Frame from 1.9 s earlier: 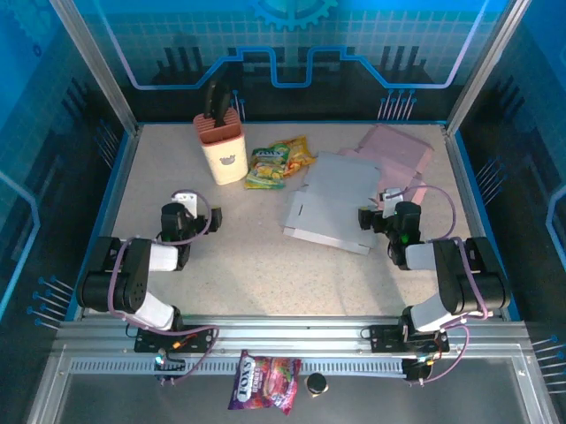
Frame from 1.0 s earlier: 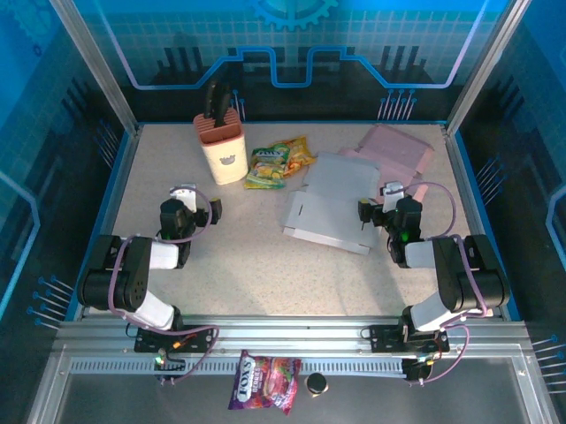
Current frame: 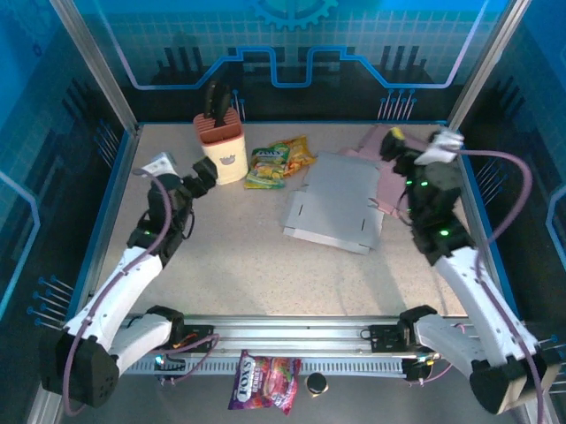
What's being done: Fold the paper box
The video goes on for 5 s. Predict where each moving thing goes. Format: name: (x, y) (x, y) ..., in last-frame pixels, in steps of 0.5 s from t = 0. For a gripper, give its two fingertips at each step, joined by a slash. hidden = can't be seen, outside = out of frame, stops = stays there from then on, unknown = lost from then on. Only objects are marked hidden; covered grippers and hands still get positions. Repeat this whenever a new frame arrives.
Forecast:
light blue paper box: (334, 202) (334, 202) (334, 202) (336, 204) (336, 204) (336, 201) (336, 198) (338, 196) (339, 193) (339, 189) (340, 184)
robot's left gripper: (179, 177)/(206, 162) (268, 231)/(279, 218) (282, 232)/(289, 219) (285, 230)/(290, 220) (286, 227)/(289, 220) (287, 220)/(288, 219) (291, 211)/(291, 211) (292, 210)/(292, 209) (293, 209)/(293, 209) (292, 208)/(292, 208) (290, 205)/(295, 185)
robot's right gripper: (396, 132)/(432, 144) (356, 210)/(374, 220) (345, 217)/(359, 227) (344, 223)/(356, 232) (342, 224)/(354, 233) (342, 225)/(353, 234) (332, 229)/(344, 249) (326, 218)/(332, 242) (330, 215)/(332, 229) (335, 210)/(335, 211) (345, 168)/(345, 168)

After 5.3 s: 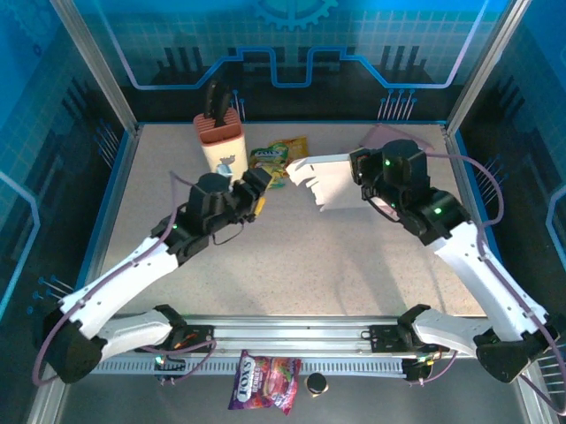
light blue paper box: (341, 181) (341, 220) (330, 233) (324, 233) (318, 232) (315, 232) (316, 230) (314, 225) (310, 222) stops
robot's left gripper: (264, 197)/(272, 177) (245, 201)/(258, 193) (263, 227)/(279, 234) (271, 220)/(280, 225) (272, 221)/(273, 221) (269, 223)/(269, 223) (268, 223)/(269, 223) (259, 221)/(268, 224) (224, 225)/(238, 226) (231, 240)/(239, 240) (249, 237)/(257, 240)
robot's right gripper: (352, 156)/(352, 157) (341, 185)/(341, 185) (329, 186)/(329, 187) (323, 188)/(323, 188) (318, 180)/(323, 196) (302, 178)/(307, 194) (303, 185)/(304, 188) (302, 187)/(302, 188) (295, 189)/(295, 189) (294, 200)/(294, 201) (295, 203)/(295, 203)

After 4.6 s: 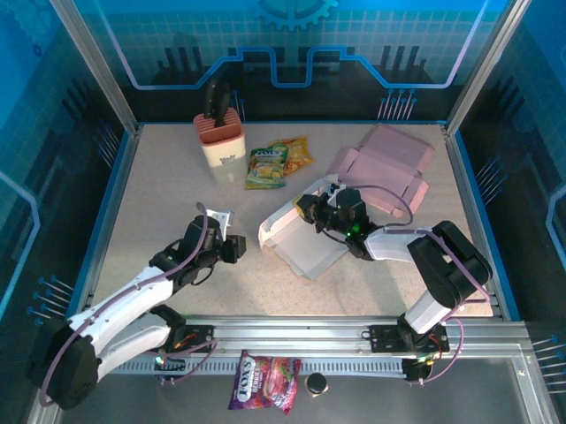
robot's left gripper: (235, 240)/(244, 241) (252, 238)/(259, 241) (259, 235)/(265, 238) (266, 235)/(270, 237) (267, 230)/(273, 233) (268, 229)/(273, 231) (270, 223)/(276, 225) (269, 220)/(277, 222) (271, 216)/(274, 216) stops

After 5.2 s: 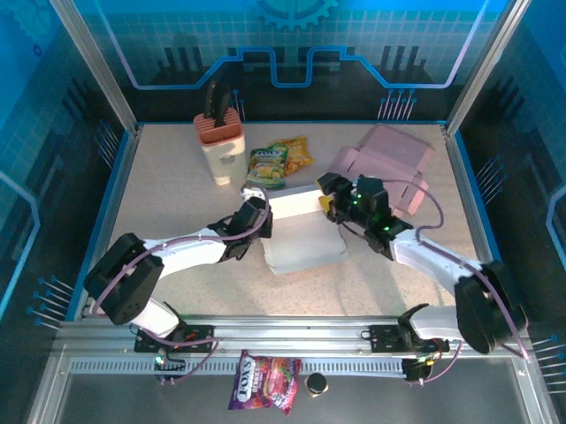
light blue paper box: (302, 225) (298, 223) (294, 211) (294, 198) (294, 198) (292, 200) (290, 201) (289, 202) (289, 203) (288, 204) (293, 214)
robot's left gripper: (262, 215)/(262, 215) (252, 218)/(252, 218) (252, 216)/(252, 216) (254, 201)/(254, 201) (254, 204)/(255, 204) (255, 204)/(256, 204) (255, 204)/(256, 204) (254, 205)/(255, 205) (254, 206)/(254, 206) (253, 208)/(253, 208) (253, 216)/(254, 216)
robot's right gripper: (317, 181)/(321, 198) (334, 167)/(342, 180) (352, 173)/(359, 183) (341, 161)/(347, 165) (333, 160)/(337, 162) (335, 164)/(338, 166) (326, 168)/(330, 169) (319, 172)/(325, 171) (317, 176)/(323, 174) (313, 181)/(322, 178) (320, 190)/(320, 190)

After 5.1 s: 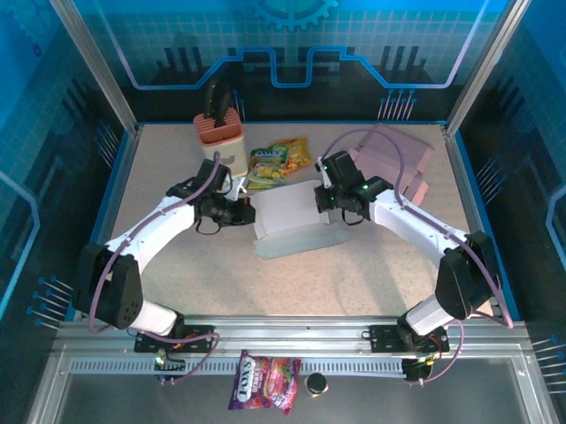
light blue paper box: (294, 216) (295, 234) (293, 234) (294, 236) (294, 239) (293, 240) (293, 238) (292, 239) (292, 242) stops
robot's left gripper: (255, 219)/(256, 219) (256, 237)/(256, 237) (254, 236)/(255, 236) (256, 235)/(256, 235) (257, 236)/(257, 236) (257, 237)/(257, 237) (256, 237)/(261, 237) (256, 238)/(259, 238) (256, 238)/(256, 238) (250, 238)/(263, 238) (249, 245)/(265, 246)
robot's right gripper: (322, 195)/(322, 195) (321, 217)/(322, 217) (317, 220)/(321, 219) (321, 224)/(322, 224) (326, 224)/(326, 224) (325, 229)/(325, 228) (325, 231)/(326, 230) stops

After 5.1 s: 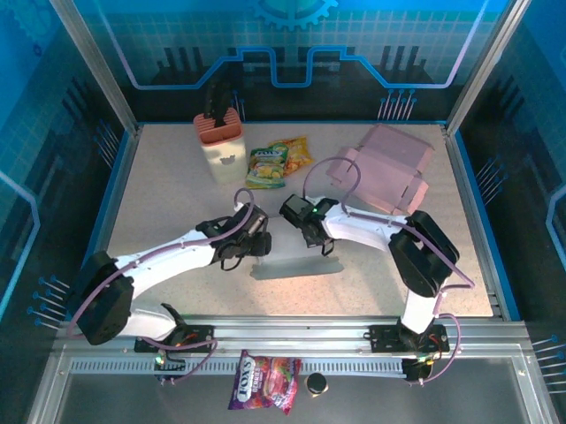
light blue paper box: (294, 245) (316, 223) (320, 232) (318, 233) (317, 234) (317, 233) (319, 230) (319, 224) (314, 223) stops
robot's left gripper: (249, 242)/(265, 242) (228, 212)/(241, 207) (251, 244)/(261, 239) (261, 242)/(271, 238) (261, 219)/(271, 217) (251, 216)/(261, 216) (246, 224)/(256, 224) (242, 237)/(251, 238) (239, 249)/(248, 249) (244, 246)/(258, 247) (240, 231)/(261, 234)
robot's right gripper: (327, 233)/(328, 233) (352, 236)/(353, 236) (340, 267)/(341, 268) (335, 243)/(349, 260) (318, 208)/(339, 210) (296, 223)/(309, 219) (300, 216)/(301, 216) (321, 185)/(321, 186) (322, 188)/(323, 189) (327, 168)/(337, 183) (347, 186)/(365, 180)

